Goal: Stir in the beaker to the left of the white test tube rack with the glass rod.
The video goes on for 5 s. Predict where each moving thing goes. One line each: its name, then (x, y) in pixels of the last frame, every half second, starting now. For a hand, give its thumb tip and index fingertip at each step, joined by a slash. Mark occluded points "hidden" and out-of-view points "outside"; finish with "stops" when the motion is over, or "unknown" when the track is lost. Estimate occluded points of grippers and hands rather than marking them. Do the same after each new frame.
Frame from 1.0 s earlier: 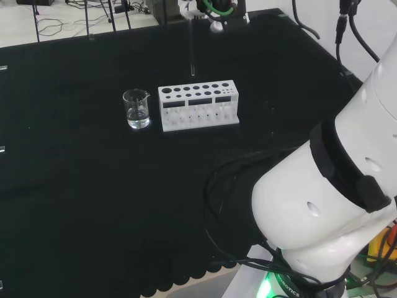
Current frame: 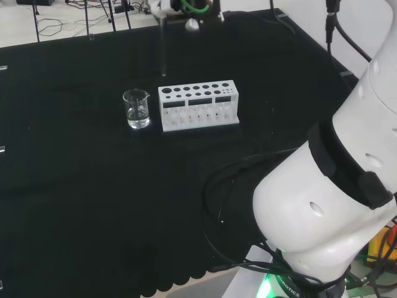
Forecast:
glass stirring rod: (163, 37) (147, 46) (131, 54) (131, 58) (140, 61) (131, 74) (127, 82) (125, 79) (136, 79) (130, 83) (127, 76)
five-fingered robot hand: (163, 11)/(157, 12) (146, 16)/(141, 19) (130, 22)/(125, 27) (131, 25)/(125, 29) (141, 29)/(135, 33) (132, 43)/(126, 48) (127, 52)/(122, 57) (125, 50)/(120, 55) (136, 50)/(130, 55) (128, 55)/(123, 60) (127, 47)/(122, 52)

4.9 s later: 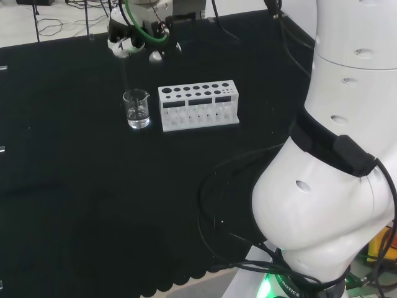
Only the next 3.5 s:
glass stirring rod: (125, 77) (137, 73) (135, 77) (132, 77) (135, 73) (141, 77) (132, 80) (136, 75)
five-fingered robot hand: (124, 48)/(119, 53) (138, 43)/(132, 48) (135, 48)/(130, 53) (133, 48)/(127, 53) (136, 45)/(130, 50) (142, 49)/(137, 54) (133, 51)/(127, 56) (137, 46)/(131, 51)

